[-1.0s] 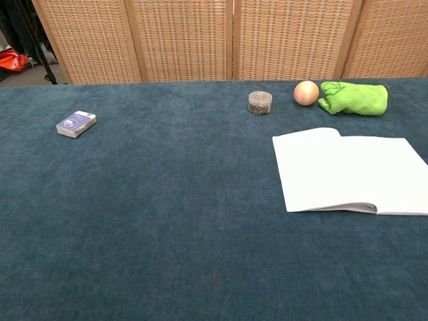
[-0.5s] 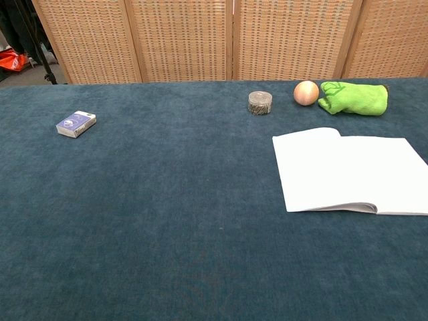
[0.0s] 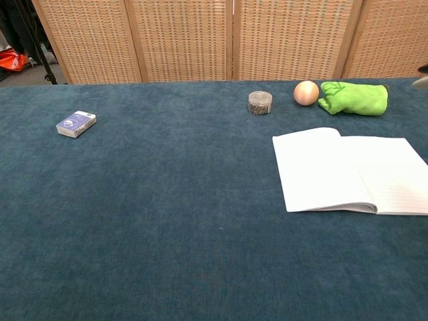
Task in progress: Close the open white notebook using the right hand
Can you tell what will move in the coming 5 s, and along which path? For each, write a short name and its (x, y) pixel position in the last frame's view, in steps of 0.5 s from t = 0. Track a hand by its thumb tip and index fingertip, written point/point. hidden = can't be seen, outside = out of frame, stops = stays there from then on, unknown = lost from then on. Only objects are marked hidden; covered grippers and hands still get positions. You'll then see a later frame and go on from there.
white notebook with yellow stripe: (357, 173) (357, 173) (357, 173) (357, 173) (357, 172) (357, 171) (356, 169) (363, 150) (375, 144) (385, 147) (400, 152)
right robot hand: (427, 157)/(413, 84) (395, 197)/(336, 129) (356, 217)/(303, 151) (344, 215)/(296, 153) (339, 215)/(293, 155) (337, 216)/(292, 157) (333, 204)/(295, 148) (348, 156)/(317, 133) (378, 139)/(365, 118) (385, 150)/(393, 122) outside

